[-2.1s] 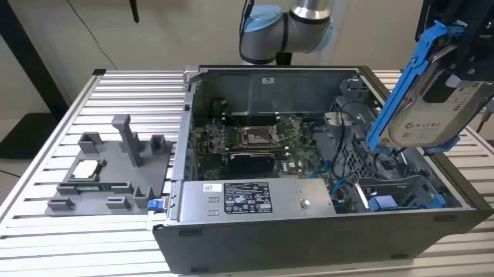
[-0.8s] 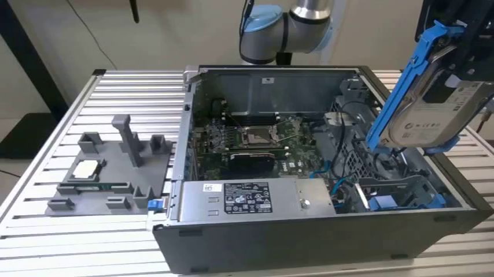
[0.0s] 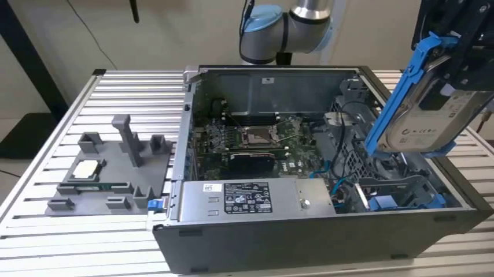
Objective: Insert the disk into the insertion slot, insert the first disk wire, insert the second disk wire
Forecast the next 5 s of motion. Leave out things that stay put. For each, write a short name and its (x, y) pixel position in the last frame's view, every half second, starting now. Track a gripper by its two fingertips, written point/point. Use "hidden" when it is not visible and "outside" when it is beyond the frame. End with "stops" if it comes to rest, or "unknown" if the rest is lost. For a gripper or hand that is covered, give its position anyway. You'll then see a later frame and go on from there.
hard disk in blue caddy: (437, 100) (435, 105) (434, 109) (432, 113) (430, 117) (429, 121) (427, 125) (426, 129) (426, 133) (425, 137) (425, 141)
gripper: (416, 95)/(428, 107) (416, 100)/(427, 111) (414, 104)/(426, 115) (413, 108)/(424, 119) (411, 112)/(422, 123) (409, 115)/(420, 127) (408, 119)/(418, 131) (408, 123)/(418, 135) (409, 127)/(419, 139) (408, 131)/(418, 143) (408, 133)/(417, 145)

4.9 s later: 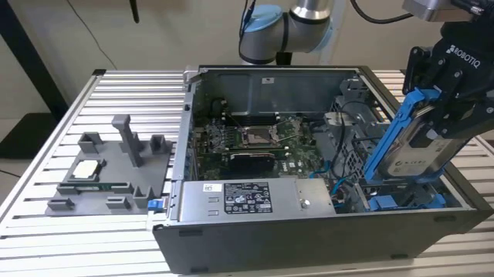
hard disk in blue caddy: (425, 140) (425, 143) (424, 146) (422, 151) (421, 152) (420, 154) (419, 155) (418, 157) (415, 162) (412, 166) (399, 184)
gripper: (408, 132)/(418, 144) (407, 134)/(417, 146) (409, 139)/(419, 152) (408, 143)/(418, 155) (406, 143)/(416, 156) (405, 144)/(415, 157) (404, 145)/(414, 158) (403, 148)/(412, 160) (400, 152)/(409, 165) (397, 156)/(406, 169) (396, 154)/(408, 171)

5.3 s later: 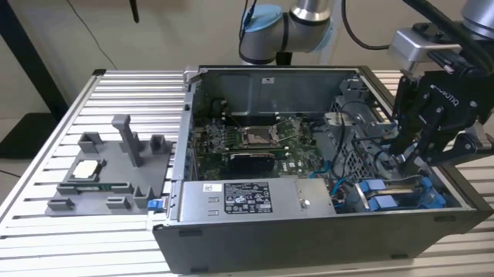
gripper: (396, 152)/(408, 169) (396, 148)/(408, 165) (393, 142)/(404, 158) (390, 137)/(401, 153) (388, 135)/(399, 150) (387, 134)/(397, 150) (385, 133)/(394, 149) (382, 127)/(391, 143) (382, 127)/(391, 143) (385, 132)/(389, 139) (386, 136)/(389, 141)

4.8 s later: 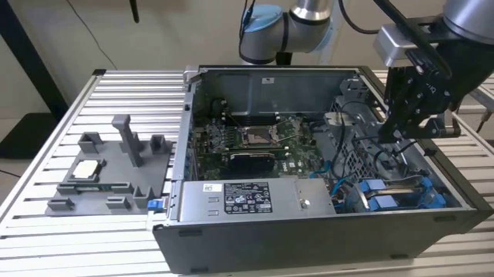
black disk wire: (370, 138) (371, 140) (372, 143) (374, 146) (375, 148) (377, 149) (378, 150) stops
gripper: (386, 135)/(388, 140) (387, 139)/(390, 144) (391, 145)/(394, 150) (395, 152)/(398, 157) (399, 159)/(402, 164) (403, 163)/(406, 168) (407, 167)/(410, 172) (409, 171)/(412, 176) stops

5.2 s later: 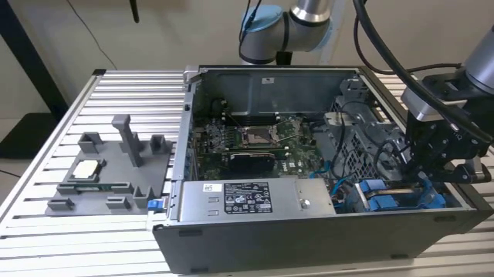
gripper: (410, 174)/(413, 179) (409, 174)/(412, 179) (409, 176)/(412, 181) (407, 176)/(411, 183) (411, 165)/(419, 178) (416, 157)/(425, 170) (417, 151)/(427, 163) (415, 145)/(424, 158) (419, 140)/(428, 152) (423, 138)/(431, 150) (424, 142)/(432, 155)

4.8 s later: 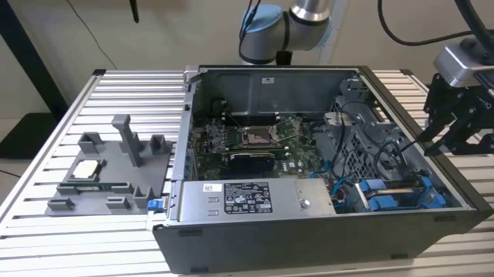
looped black disk wire: (401, 152) (401, 152) (401, 152) (401, 152) (401, 152) (400, 151) (399, 150) (399, 148) (398, 147) (392, 145) (388, 145)
gripper: (424, 141)/(432, 153) (425, 144)/(433, 157) (426, 143)/(433, 156) (427, 144)/(434, 158) (427, 145)/(435, 159) (427, 145)/(434, 157) (428, 148)/(431, 152) (430, 147)/(431, 150) (427, 145)/(429, 148) (419, 144)/(420, 148) (406, 145)/(408, 149)

